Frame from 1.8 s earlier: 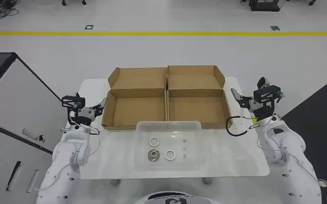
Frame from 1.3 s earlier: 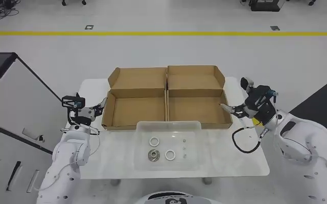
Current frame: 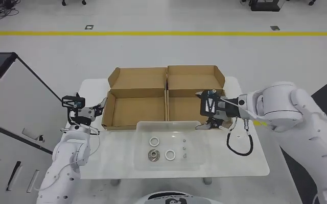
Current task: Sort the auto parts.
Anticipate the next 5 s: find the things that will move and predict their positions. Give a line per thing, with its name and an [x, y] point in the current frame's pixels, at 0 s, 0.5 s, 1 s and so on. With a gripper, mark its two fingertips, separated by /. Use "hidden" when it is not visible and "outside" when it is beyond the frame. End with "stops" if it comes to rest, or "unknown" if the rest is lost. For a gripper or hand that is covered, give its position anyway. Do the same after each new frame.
robot's right gripper: [196, 131]/[199, 94] [201, 142]/[197, 106] [201, 144]/[193, 110] [194, 146]/[186, 113] [191, 146]/[185, 114] [190, 149]/[183, 116] [191, 155]/[186, 122] [187, 158]/[183, 126] [187, 153]/[185, 137] [187, 159]/[185, 143] [187, 162]/[185, 145]

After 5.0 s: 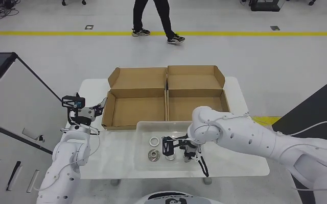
silver hex bolt: [185, 156] [185, 156] [185, 156] [185, 156] [184, 154] [180, 150] [173, 144] [162, 134] [156, 126] [163, 115] [185, 96]
robot's right gripper: [187, 162]/[185, 145] [186, 161]/[185, 146] [185, 161]/[184, 146] [186, 160]/[185, 147] [186, 153]/[186, 152] [184, 142]/[184, 142] [176, 144]/[175, 143] [162, 127]/[162, 127] [158, 122]/[158, 121] [158, 118]/[158, 118] [188, 89]/[188, 88]

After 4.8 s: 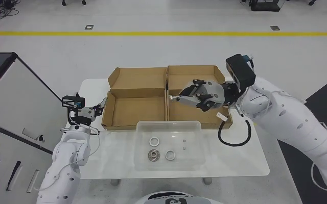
silver hex bolt: [174, 97] [202, 93] [224, 87] [232, 86] [263, 87] [225, 92] [255, 82] [222, 91] [236, 92] [250, 93] [241, 90]
robot's right gripper: [175, 95]/[174, 95] [198, 93]/[197, 93] [217, 82]/[216, 82] [217, 82]/[216, 81] [257, 85]/[256, 84] [208, 92]/[207, 91] [255, 77]/[254, 77] [205, 91]/[204, 90] [237, 88]/[237, 87] [240, 89]/[239, 89] [237, 85]/[236, 84]

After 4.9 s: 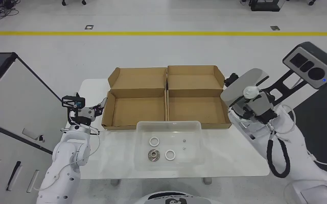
silver hex bolt: [250, 93] [204, 80] [204, 74] [209, 68] [211, 77] [209, 92] [211, 103] [210, 109] [209, 112] [207, 110] [205, 109]
robot's right gripper: [240, 89]/[239, 89] [204, 78]/[204, 78] [208, 71]/[208, 70] [211, 62]/[211, 61] [214, 74]/[214, 74] [210, 89]/[210, 89] [212, 101]/[212, 101] [211, 106]/[211, 106] [211, 110]/[211, 110] [211, 117]/[211, 97] [210, 109]/[210, 84]

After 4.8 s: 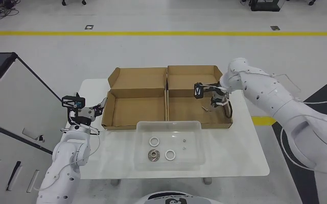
robot's right gripper: [211, 112]/[211, 88] [205, 112]/[203, 85] [205, 112]/[202, 84] [195, 130]/[188, 99] [191, 143]/[186, 119] [186, 146]/[184, 132] [187, 151]/[186, 137] [186, 153]/[185, 139] [184, 155]/[184, 141] stops

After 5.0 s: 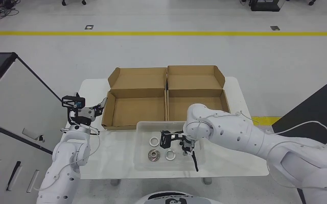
small silver nut: hidden hidden hidden hidden hidden hidden [174, 132] [159, 131] [157, 121] [155, 113] [157, 98]
robot's right gripper: [185, 154]/[186, 142] [186, 154]/[186, 143] [186, 154]/[186, 143] [185, 151]/[185, 145] [182, 146]/[182, 145] [171, 143]/[171, 143] [175, 130]/[175, 129] [160, 128]/[160, 128] [154, 114]/[154, 114] [155, 110]/[155, 110] [156, 96]/[156, 96]

